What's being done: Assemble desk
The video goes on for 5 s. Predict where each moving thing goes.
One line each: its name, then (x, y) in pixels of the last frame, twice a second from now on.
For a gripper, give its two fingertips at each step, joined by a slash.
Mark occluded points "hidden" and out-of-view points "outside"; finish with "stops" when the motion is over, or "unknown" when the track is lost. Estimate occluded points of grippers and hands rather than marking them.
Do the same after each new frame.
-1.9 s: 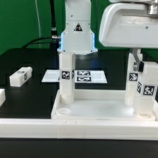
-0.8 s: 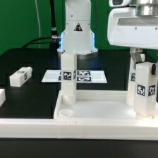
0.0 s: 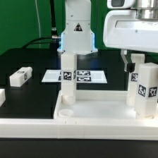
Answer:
white desk leg: (147, 91) (147, 91) (147, 91) (147, 91) (145, 91) (144, 91) (143, 91) (144, 92) stops
gripper: (134, 72)/outside (132, 73)/outside (134, 73)/outside (135, 72)/outside (143, 72)/(156, 73) (138, 72)/(154, 74) (139, 73)/(154, 75) (142, 73)/(153, 76) (146, 73)/(152, 76) (139, 72)/outside (135, 73)/outside

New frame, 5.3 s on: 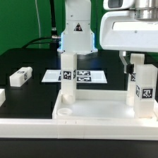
gripper: (133, 73)/outside (131, 74)/outside (131, 74)/outside (140, 75)/(154, 75) (139, 74)/(154, 76) (140, 74)/(154, 77) (146, 74)/(154, 77) (148, 74)/(154, 77) (140, 73)/outside (137, 74)/outside (134, 75)/outside

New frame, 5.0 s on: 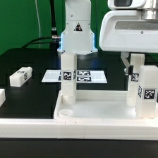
white desk leg: (148, 93) (148, 93) (147, 93) (146, 93) (144, 92) (142, 92) stops
white desk top: (106, 108) (106, 108) (105, 108) (105, 108) (105, 107) (104, 107) (103, 107) (103, 107) (103, 107) (103, 106) (102, 106)
gripper: (134, 75)/outside (134, 75)/outside (143, 75)/(157, 76) (140, 75)/(156, 76) (141, 74)/(154, 77) (142, 74)/(151, 77) (136, 73)/outside (133, 74)/outside (130, 75)/outside (130, 75)/outside (134, 76)/(156, 76)

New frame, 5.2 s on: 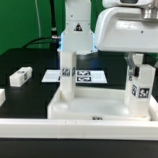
white desk leg: (141, 91) (141, 92) (132, 91) (128, 91) stops
white desk top: (101, 105) (101, 105) (98, 103) (96, 103) stops
gripper: (138, 76)/(153, 76) (136, 75)/(152, 76) (128, 75)/(143, 77) (118, 74)/(135, 78) (116, 59)/(147, 63) (80, 49)/(109, 51) (78, 49)/(108, 52) (28, 57)/(54, 61) (22, 58)/(49, 61) outside/(16, 61) outside/(20, 63)

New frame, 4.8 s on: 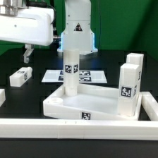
white desk leg: (21, 77) (21, 77) (21, 77) (21, 77) (21, 77) (21, 77) (21, 77) (21, 76) (20, 74) (22, 63) (19, 60)
gripper: outside/(21, 62) outside/(17, 67) outside/(23, 68) (1, 71)/(22, 72) (1, 72)/(23, 72) (4, 73)/(25, 73) (4, 75)/(24, 76) (5, 78)/(25, 79) (10, 79)/(19, 80) (11, 68)/(21, 68) (9, 61)/(20, 61)

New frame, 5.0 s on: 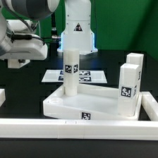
white desk leg: (19, 60) (18, 61) (17, 63) (15, 62) (20, 61) (26, 62) (46, 63) (45, 64) (47, 64) (49, 65) (50, 66)
gripper: (9, 61)/(20, 61) (11, 57)/(22, 58) (8, 57)/(20, 57) (7, 51)/(20, 51) (13, 45)/(27, 46) (18, 46)/(31, 46) (39, 45)/(53, 46) (38, 43)/(53, 44) (41, 43)/(56, 44) (44, 44)/(58, 45) (44, 45)/(59, 46)

